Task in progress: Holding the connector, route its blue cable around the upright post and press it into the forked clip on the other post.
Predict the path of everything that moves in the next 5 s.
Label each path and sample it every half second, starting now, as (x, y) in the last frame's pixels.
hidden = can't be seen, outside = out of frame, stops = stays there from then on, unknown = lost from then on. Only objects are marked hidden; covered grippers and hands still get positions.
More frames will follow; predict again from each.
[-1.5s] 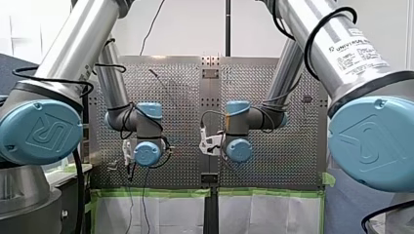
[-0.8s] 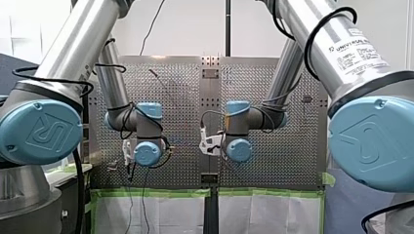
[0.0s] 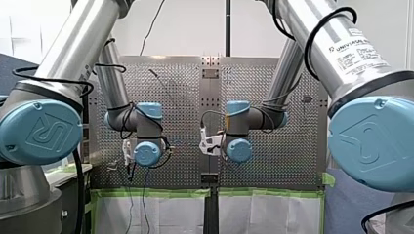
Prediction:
blue cable with connector: (145, 182) (145, 182) (145, 182) (145, 182) (145, 182) (145, 182) (143, 185) (142, 187) (142, 188) (144, 182) (149, 171)
robot's left gripper: (163, 143) (163, 143) (163, 143) (163, 143) (163, 143) (162, 143) (161, 151) (161, 152) (161, 152) (163, 141) (161, 122)
robot's right gripper: (222, 138) (222, 138) (222, 138) (222, 138) (222, 138) (222, 138) (222, 138) (226, 141) (229, 159) (226, 151) (217, 121)

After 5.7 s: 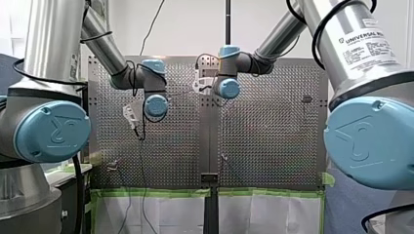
blue cable with connector: (143, 158) (146, 146) (142, 137) (135, 133) (132, 132) (127, 129) (124, 126) (125, 128) (126, 132) (131, 137) (141, 141)
robot's left gripper: (154, 102) (151, 79) (140, 61) (136, 57) (131, 67) (123, 69) (122, 64) (128, 65) (129, 71) (134, 84) (136, 85)
robot's right gripper: (210, 83) (200, 64) (199, 62) (197, 61) (198, 66) (198, 73) (201, 75) (201, 79) (200, 85) (200, 90) (204, 101)

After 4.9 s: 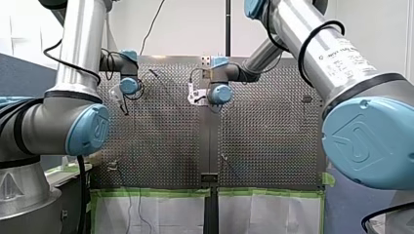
blue cable with connector: (139, 141) (148, 144) (153, 145) (157, 147) (160, 149) (160, 151) (164, 150) (167, 150) (170, 149) stops
robot's left gripper: (136, 85) (140, 93) (140, 94) (140, 94) (140, 94) (140, 94) (140, 94) (140, 94) (140, 94) (139, 95) (137, 97)
robot's right gripper: (203, 99) (206, 108) (211, 128) (215, 148) (218, 159) (228, 178) (241, 190) (248, 198) (252, 192) (252, 177) (251, 173)

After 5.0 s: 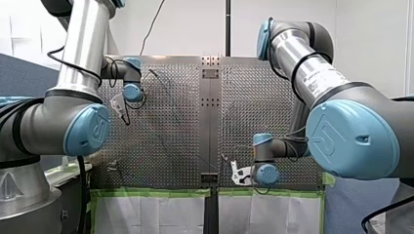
robot's left gripper: (137, 97) (136, 98) (140, 99) (142, 91) (136, 87) (128, 77) (125, 55) (131, 55) (130, 57) (134, 58) (135, 59)
robot's right gripper: (251, 173) (256, 167) (256, 159) stops

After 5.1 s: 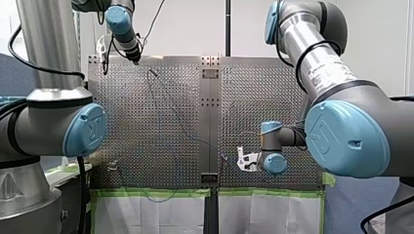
robot's left gripper: (135, 59) (137, 53) (144, 50) (138, 53) (136, 68) (140, 70) (142, 69) (146, 72) (143, 76) (143, 70) (139, 68)

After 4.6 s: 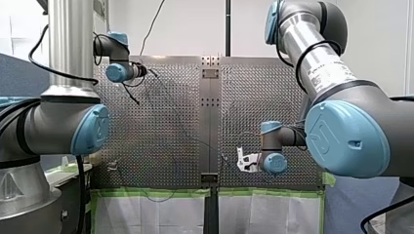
blue cable with connector: (169, 141) (167, 138) (166, 134) (166, 130) (166, 131) (166, 134) (166, 138) (166, 140) stops
robot's left gripper: (142, 70) (139, 66) (140, 58) (143, 53) (140, 54) (139, 69) (139, 70) (140, 76) (140, 81) (145, 80) (144, 85)

